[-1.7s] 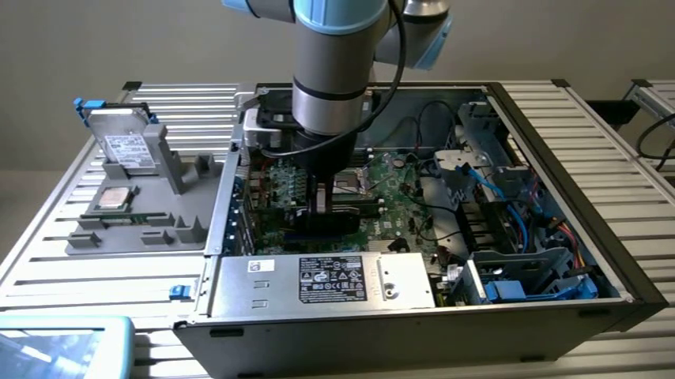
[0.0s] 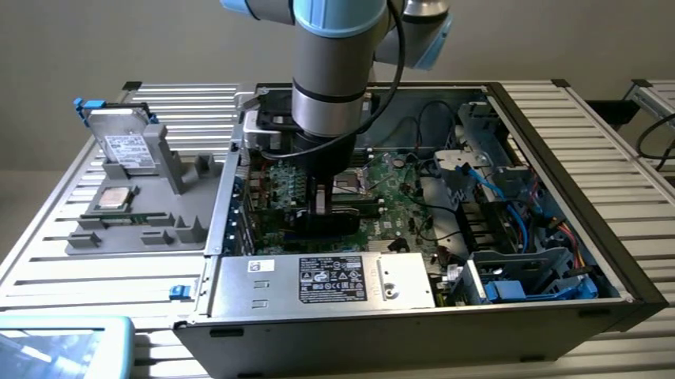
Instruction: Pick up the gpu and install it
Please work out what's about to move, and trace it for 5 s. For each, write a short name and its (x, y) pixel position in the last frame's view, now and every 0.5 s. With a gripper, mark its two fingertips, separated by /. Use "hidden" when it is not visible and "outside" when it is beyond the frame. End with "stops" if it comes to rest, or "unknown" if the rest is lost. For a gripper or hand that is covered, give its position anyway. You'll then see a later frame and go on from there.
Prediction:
gripper: (312, 217)/(312, 227) (313, 214)/(313, 229) (313, 207)/(313, 224) (312, 197)/(313, 215) (312, 188)/(312, 205) (312, 187)/(312, 204) (312, 187)/(312, 204) (312, 187)/(312, 204) (312, 192)/(312, 199) (309, 197)/(309, 198) (304, 197)/(304, 198)

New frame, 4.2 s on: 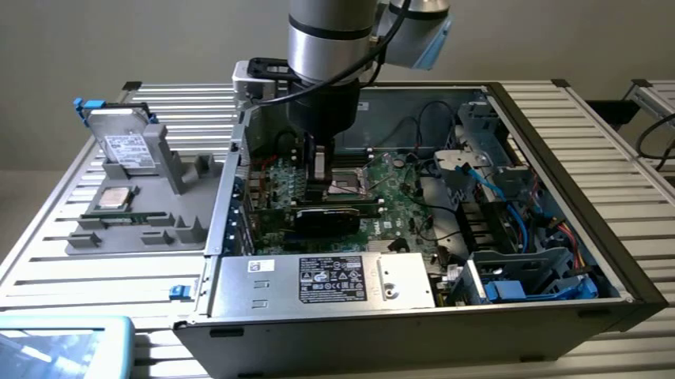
gripper: (312, 194)/(312, 198) (307, 197)/(307, 198) (302, 197)/(302, 198) (297, 198)/(297, 199) (295, 200)/(295, 201) (295, 202)/(295, 203) (294, 205)/(294, 206) (294, 208)/(294, 209) (294, 204)/(294, 205) (305, 201)/(305, 202) (311, 204)/(311, 205)

